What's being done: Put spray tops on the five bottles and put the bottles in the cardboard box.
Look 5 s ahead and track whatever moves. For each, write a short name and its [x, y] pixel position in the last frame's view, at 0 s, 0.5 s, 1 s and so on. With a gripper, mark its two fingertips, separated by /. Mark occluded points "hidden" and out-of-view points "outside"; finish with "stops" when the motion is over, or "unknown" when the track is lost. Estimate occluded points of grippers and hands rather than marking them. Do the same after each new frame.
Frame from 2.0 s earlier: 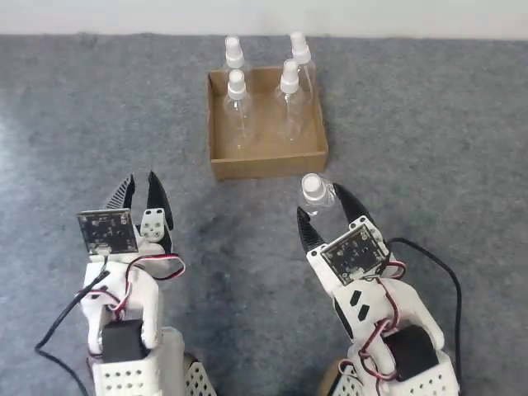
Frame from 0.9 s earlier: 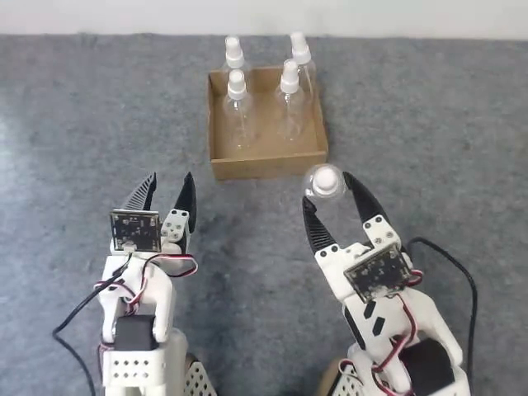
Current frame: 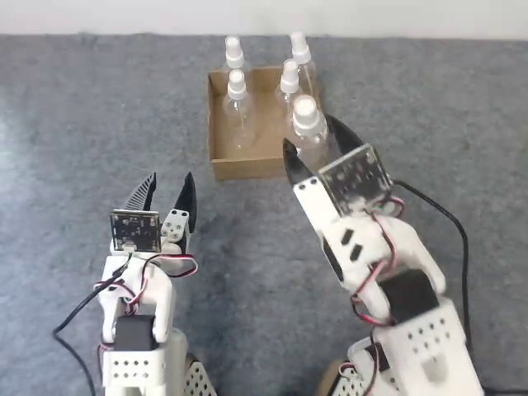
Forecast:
clear spray bottle with white top: [309, 136] [312, 116] [304, 116] [304, 118] [304, 119] [305, 123] [305, 127] [307, 125] [308, 123] stops
right gripper: [285, 138]/[326, 114] [292, 119]/[331, 100] [285, 117]/[322, 101] [287, 118]/[323, 104] [290, 119]/[324, 106] [289, 124]/[323, 112] [289, 129]/[323, 117] [291, 130]/[324, 119] [292, 131]/[326, 120] [294, 132]/[329, 119] [295, 133]/[338, 118]

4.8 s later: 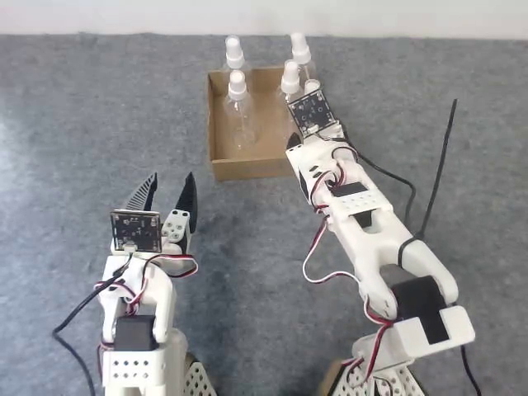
right gripper: [295, 132]/[333, 118] [296, 134]/[344, 119] [299, 142]/[344, 128] [302, 148]/[343, 135] [303, 151]/[341, 138] [308, 152]/[343, 141] [318, 183]/[346, 172] [323, 201]/[342, 194] [324, 206]/[335, 203] [324, 208]/[332, 206] [326, 227]/[334, 225]

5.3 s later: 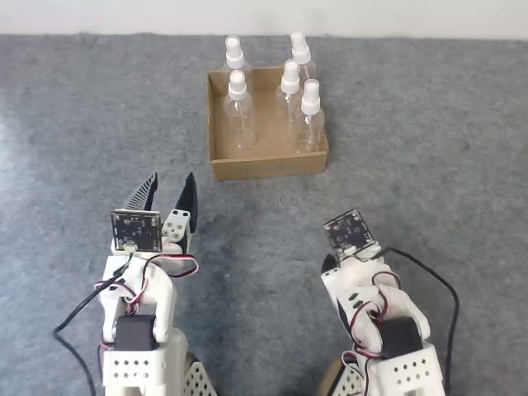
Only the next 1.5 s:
left gripper: [157, 172]/[191, 172] [158, 173]/[192, 173] [163, 205]/[196, 205] [168, 237]/[200, 237]
right gripper: [329, 253]/[337, 251] [336, 276]/[343, 273] stops

